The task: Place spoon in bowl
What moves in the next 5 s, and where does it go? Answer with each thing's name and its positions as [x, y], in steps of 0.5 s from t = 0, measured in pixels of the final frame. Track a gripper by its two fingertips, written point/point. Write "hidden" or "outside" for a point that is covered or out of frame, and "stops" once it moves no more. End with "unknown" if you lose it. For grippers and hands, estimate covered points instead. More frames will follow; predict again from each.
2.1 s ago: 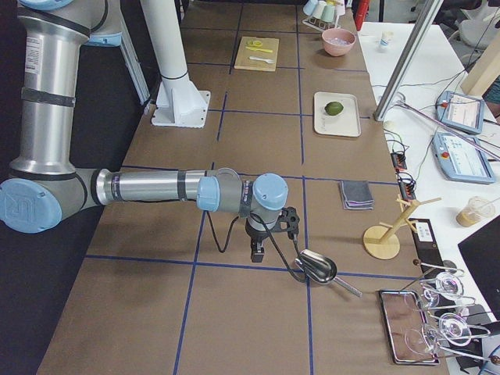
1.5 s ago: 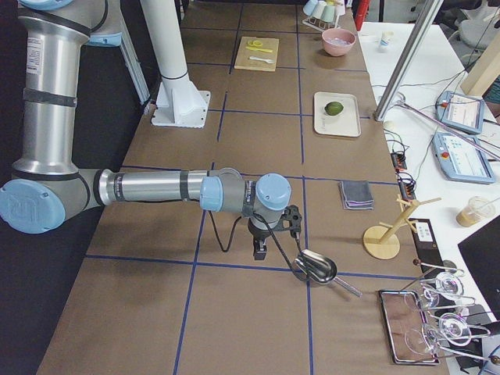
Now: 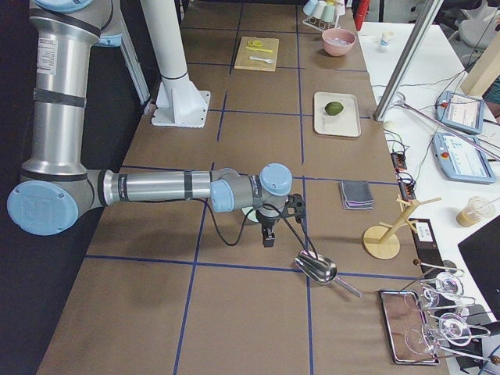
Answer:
light green bowl: [259, 209] [259, 209] [260, 208] [262, 195] [266, 167] [269, 141] [267, 119] [267, 107] stops
robot's left gripper: outside outside outside outside outside outside outside outside outside outside [276, 11]/[271, 15]
robot's right gripper: [263, 219]/[266, 243] [261, 213]/[262, 234] [259, 208]/[260, 229] [257, 215]/[257, 226] [262, 201]/[262, 202] [265, 144]/[265, 145] [262, 114]/[262, 115] [264, 116]/[263, 116] [264, 115]/[263, 116] [265, 105]/[262, 115] [268, 106]/[262, 122]

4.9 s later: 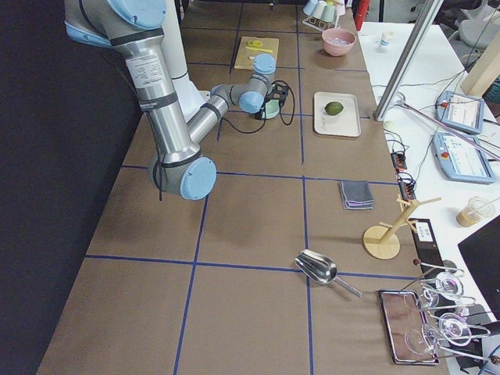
white spoon: [262, 59] [262, 59] [262, 59] [262, 59] [262, 59] [262, 59] [262, 59] [264, 61] [264, 68] [259, 83] [256, 96]
robot's left gripper: [276, 8]/[271, 12] [275, 29]/[270, 35] [274, 45]/[267, 53] [270, 53]/[263, 60] [265, 56]/[260, 61] [264, 57]/[259, 62] [262, 59]/[260, 61] [263, 59]/[262, 60] [265, 69]/[264, 71] [255, 86]/[255, 87] [258, 96]/[258, 97]
robot's right gripper: [266, 104]/[261, 121] [273, 123]/[268, 141] [271, 139]/[268, 159] [272, 141]/[269, 161] [273, 141]/[270, 161] [272, 141]/[270, 161] [273, 142]/[270, 162] [273, 142]/[270, 162] [274, 147]/[271, 167] stops

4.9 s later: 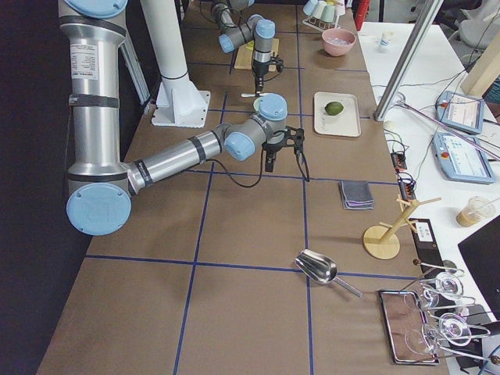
white spoon: [255, 95] [257, 100] [259, 105] stops
robot's left gripper: [257, 95]/[257, 97] [259, 99]/[260, 101] [261, 99]/[262, 103] [273, 78]/[275, 84] [283, 43]/[281, 49] [290, 5]/[286, 11] outside outside outside outside outside
robot's right gripper: [274, 149]/[270, 169] [273, 149]/[270, 170] [274, 150]/[270, 170] [276, 153]/[272, 174] [283, 183]/[282, 205] [277, 213]/[281, 238] [269, 223]/[273, 248] [268, 225]/[271, 251] [268, 227]/[272, 253] [268, 226]/[272, 252] [271, 223]/[274, 249]

